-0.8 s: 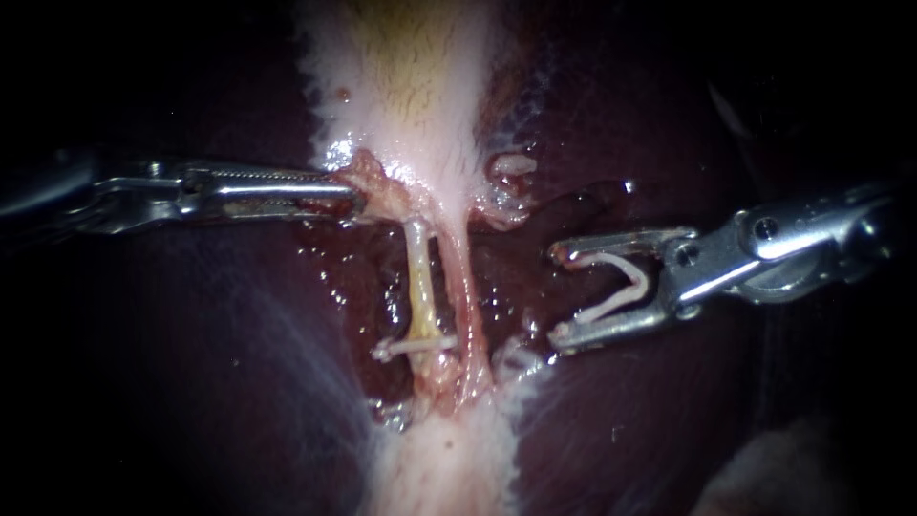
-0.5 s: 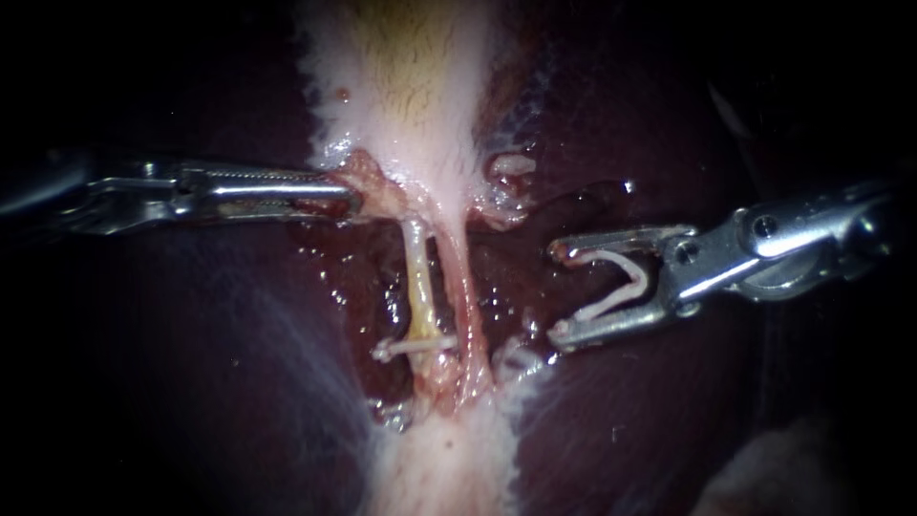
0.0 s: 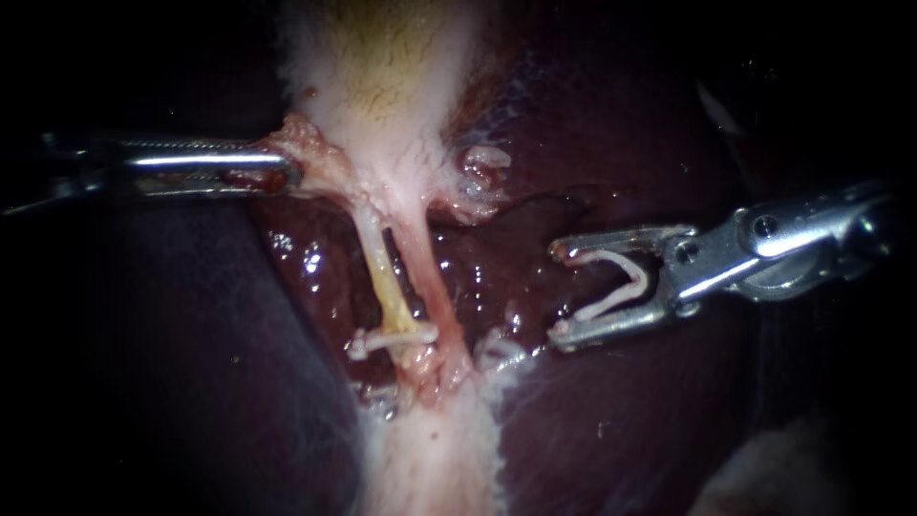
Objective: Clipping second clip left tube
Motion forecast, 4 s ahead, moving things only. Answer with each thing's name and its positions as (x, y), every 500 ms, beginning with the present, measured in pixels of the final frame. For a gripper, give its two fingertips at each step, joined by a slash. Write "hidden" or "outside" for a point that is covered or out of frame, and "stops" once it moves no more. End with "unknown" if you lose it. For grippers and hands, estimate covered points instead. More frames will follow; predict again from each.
white surgical clip: (609, 287) (555, 295) (500, 304) (451, 315) (421, 337) (393, 362) (377, 394) (374, 391) (368, 383)
yellowish duct tube: (387, 287) (387, 288) (387, 289) (386, 290) (383, 293) (377, 300) (367, 321) (369, 320) (372, 315)
right gripper: (553, 249)/(553, 338) (504, 260)/(500, 345) (456, 271)/(448, 352) (410, 284)/(399, 362) (376, 308)/(369, 386) (342, 335)/(339, 415) (318, 370)/(321, 453) (317, 376)/(320, 439) (314, 381)/(315, 398)

